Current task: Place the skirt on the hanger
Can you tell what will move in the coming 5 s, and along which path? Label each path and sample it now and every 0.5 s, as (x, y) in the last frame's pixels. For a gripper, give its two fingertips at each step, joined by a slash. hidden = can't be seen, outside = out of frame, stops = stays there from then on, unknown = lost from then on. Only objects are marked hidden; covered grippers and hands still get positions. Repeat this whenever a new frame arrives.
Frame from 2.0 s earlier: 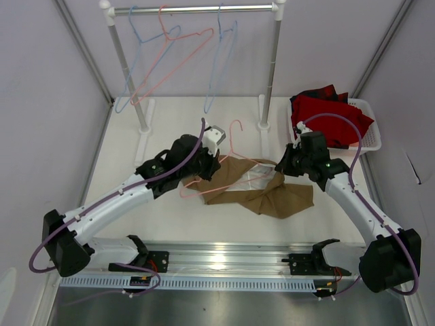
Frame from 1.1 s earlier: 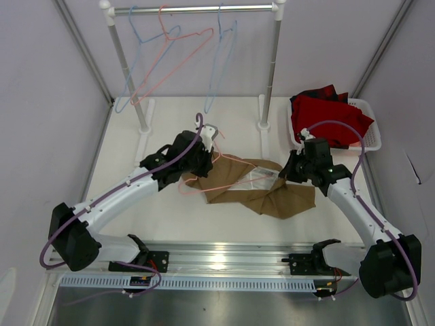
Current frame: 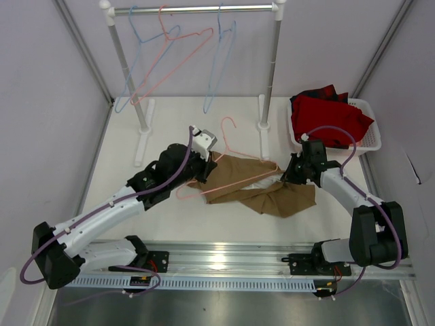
pink wire hanger: (228, 169) (232, 172) (237, 175) (238, 185) (243, 186) (241, 183) (239, 180) stops
robot's left gripper: (216, 163)/(216, 163) (216, 165)/(216, 165) (227, 172)/(227, 172) (235, 187)/(235, 187) (241, 190)/(241, 190) (236, 184)/(236, 184) (231, 180)/(231, 180) (229, 178)/(229, 178) (230, 179)/(230, 179) stops
robot's right gripper: (282, 179)/(282, 179) (282, 177)/(282, 177) (280, 176)/(280, 176) (278, 174)/(278, 174) (276, 174)/(276, 174) (277, 174)/(277, 174) (280, 168)/(280, 168) (283, 167)/(283, 167) stops

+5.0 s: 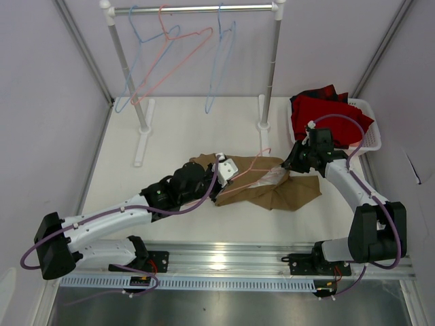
pink wire hanger: (239, 180) (240, 179) (241, 179) (243, 178) (245, 179) (246, 180) (251, 179) stops
robot's left gripper: (233, 181)/(233, 181) (235, 180)/(235, 180) (236, 180)/(236, 180) (238, 179)/(238, 179) (241, 181)/(241, 181) (242, 183)/(242, 183) (246, 182)/(246, 182) (250, 180)/(250, 180) stops
robot's right gripper: (283, 165)/(285, 167) (282, 165)/(285, 166) (282, 163)/(286, 165) (282, 161)/(288, 163) (283, 160)/(289, 163) (283, 159)/(290, 162) (283, 159)/(290, 162) (287, 161)/(293, 164) (289, 161)/(296, 164) (287, 165)/(293, 168) (286, 166)/(292, 168)

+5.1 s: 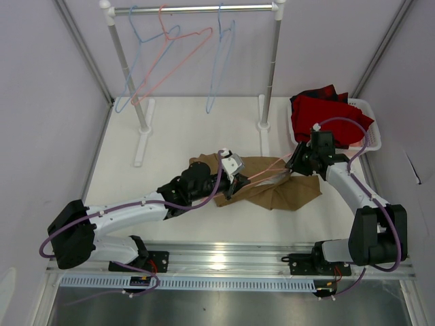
robot's left gripper: (250, 180)/(250, 180) (251, 181)/(251, 181) (252, 182)/(252, 182) (252, 184)/(252, 184) (253, 184)/(253, 184) (257, 181)/(258, 183) (258, 181)/(259, 183) (258, 177)/(261, 183) (256, 174)/(261, 185) (257, 173)/(262, 185) (261, 180)/(261, 180)

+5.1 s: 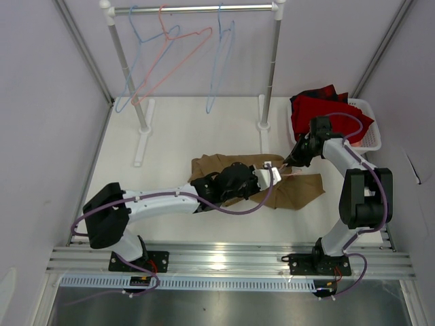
brown skirt with white lining: (256, 181) (256, 181) (258, 180) (265, 179) stops
pink wire hanger: (256, 181) (249, 181) (250, 179) (253, 179) (245, 182) (246, 179) stops
robot's left gripper: (261, 180)/(261, 180) (254, 179)/(254, 179) (256, 182)/(256, 182) (259, 186)/(259, 186) (255, 184)/(255, 184) (253, 179)/(253, 179) (252, 177)/(252, 177) (249, 177)/(249, 177) (245, 176)/(245, 176) stops
robot's right gripper: (285, 163)/(286, 164) (285, 159)/(287, 160) (289, 156)/(291, 157) (289, 150)/(291, 151) (283, 161)/(287, 162) (272, 162)/(288, 166) (274, 156)/(292, 161) (283, 146)/(300, 152) (260, 152)/(274, 151) (252, 134)/(270, 134) (266, 140)/(282, 145)

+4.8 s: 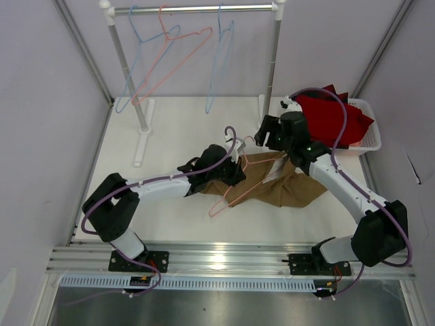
brown skirt with white lining: (264, 179) (264, 179) (262, 179) (255, 174) (252, 172) stops
pink wire hanger: (244, 177) (245, 177) (245, 178) (246, 183) (253, 191) (254, 193) (254, 194) (254, 195) (252, 194) (247, 190) (240, 188)
robot's left gripper: (245, 177)/(245, 177) (246, 177)/(246, 177) (247, 178)/(247, 178) (248, 184)/(248, 184) (243, 173)/(250, 179) (250, 181)/(260, 192) (261, 190)/(269, 206) (272, 184)/(278, 199) (274, 182)/(277, 187) (266, 175)/(266, 175) (255, 171)/(255, 171)
robot's right gripper: (256, 136)/(273, 139) (270, 149)/(284, 154) (266, 160)/(278, 165) (266, 160)/(266, 160) (271, 164)/(271, 164) (272, 166)/(272, 166) (272, 167)/(272, 167) (272, 167)/(272, 167) (272, 167)/(272, 167) (267, 162)/(271, 164) (261, 155)/(279, 163)

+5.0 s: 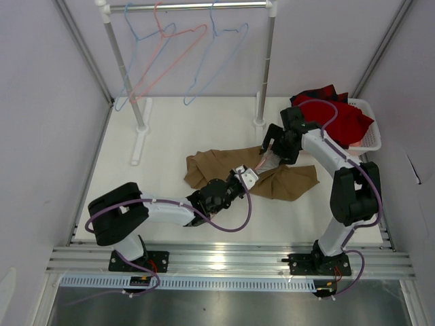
brown skirt with white lining: (249, 173) (249, 173) (249, 173) (249, 173) (249, 173) (249, 173) (243, 169) (227, 155) (226, 180) (232, 177) (236, 175)
pink wire hanger: (239, 188) (236, 188) (234, 186) (233, 185) (233, 184) (231, 184) (212, 167) (191, 148) (201, 175) (212, 182) (220, 189)
robot's left gripper: (254, 171)/(254, 171) (253, 172)/(253, 172) (246, 168)/(246, 168) (244, 166)/(244, 166) (243, 166)/(243, 166) (243, 166)/(243, 166) (223, 148)/(223, 148) (196, 121)/(196, 121) (207, 155)/(207, 155) (219, 162)/(219, 162) (228, 173)/(228, 173)
robot's right gripper: (261, 154)/(280, 162) (270, 148)/(279, 151) (273, 159)/(275, 160) (271, 156)/(278, 157) (276, 152)/(280, 152) (276, 155)/(276, 155) (249, 144)/(249, 144) (238, 119)/(238, 119) (268, 189)/(268, 189) (272, 185)/(272, 185) (276, 182)/(276, 182)

